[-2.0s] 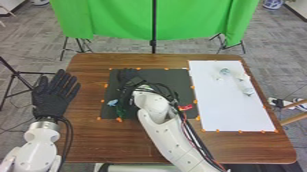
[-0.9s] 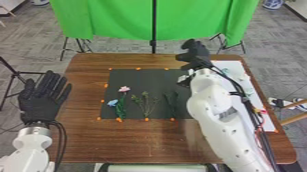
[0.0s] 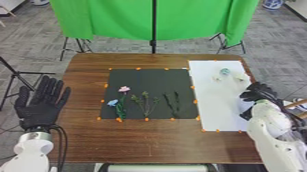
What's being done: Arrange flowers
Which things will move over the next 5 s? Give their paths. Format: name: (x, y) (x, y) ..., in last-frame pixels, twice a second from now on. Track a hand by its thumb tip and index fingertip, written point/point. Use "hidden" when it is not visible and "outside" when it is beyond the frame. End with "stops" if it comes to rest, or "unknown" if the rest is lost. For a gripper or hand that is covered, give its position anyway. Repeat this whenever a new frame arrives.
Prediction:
pale blue flower head: hidden (251, 91) (181, 73) hidden hidden hidden hidden hidden (140, 96) stops
left robot hand: (24, 87)/(46, 76) (26, 89)/(47, 80) (28, 90)/(47, 81) (34, 86)/(53, 76) (35, 84)/(55, 74) (37, 86)/(56, 78) (32, 89)/(53, 80) (28, 91)/(50, 82) (24, 94)/(48, 83) (25, 95)/(47, 85) (26, 95)/(47, 86)
right robot hand: (240, 97)/(248, 89) (244, 95)/(248, 86) (182, 76)/(177, 67) (139, 86)/(135, 76) (139, 88)/(135, 78) (136, 96)/(131, 85) (163, 89)/(160, 80) (190, 83)/(188, 75) (210, 79)/(210, 72) (205, 80)/(206, 72) (201, 81)/(202, 72)

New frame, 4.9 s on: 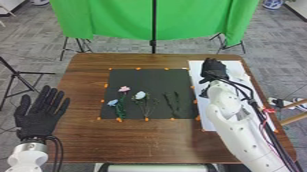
small cream flower head: hidden hidden hidden hidden (190, 79) (167, 86) (151, 93) (152, 95) stops
left robot hand: (26, 95)/(47, 86) (27, 94)/(47, 85) (29, 93)/(49, 85) (31, 94)/(51, 87) (31, 95)/(50, 88) (32, 94)/(52, 87) (33, 95)/(52, 88) (34, 97)/(52, 89) (34, 98)/(52, 90) (34, 98)/(52, 91) (36, 97)/(54, 89)
right robot hand: (201, 82)/(202, 73) (202, 79)/(203, 68) (208, 86)/(210, 73) (210, 91)/(212, 80) (196, 85)/(199, 76) (166, 89)/(166, 80) (152, 96)/(149, 87) (161, 90)/(159, 81) (176, 79)/(177, 67) (191, 70)/(194, 58) (206, 75)/(209, 64)

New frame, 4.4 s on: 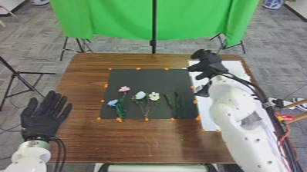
large white flower head: (242, 77) hidden hidden hidden (168, 85) (169, 89) (169, 94) stops
left robot hand: (34, 98)/(52, 91) (35, 97)/(54, 89) (37, 95)/(56, 87) (38, 94)/(58, 86) (41, 93)/(59, 85) (42, 92)/(60, 85) (42, 93)/(60, 85) (41, 93)/(59, 86) (44, 94)/(62, 87) stops
right robot hand: (188, 69)/(191, 57) (203, 74)/(206, 63) (218, 78)/(220, 69) (233, 83)/(235, 75) (186, 87)/(183, 77) (167, 92)/(163, 81) (168, 95)/(164, 83) (178, 87)/(174, 75) (202, 82)/(199, 72) (219, 79)/(217, 72) (207, 87)/(204, 79)

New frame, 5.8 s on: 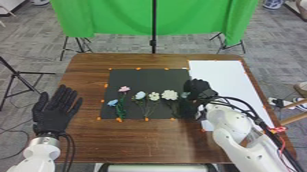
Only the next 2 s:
round teal flower head: (186, 95) (186, 99) (185, 102) (186, 108) (186, 108)
left robot hand: (44, 93)/(62, 85) (43, 92)/(62, 85) (43, 93)/(60, 85) (38, 89)/(57, 81) (26, 70)/(46, 62)
right robot hand: (188, 99)/(185, 90) (186, 103)/(184, 92) (185, 107)/(182, 91) (187, 92)/(189, 77) (207, 61)/(213, 42)

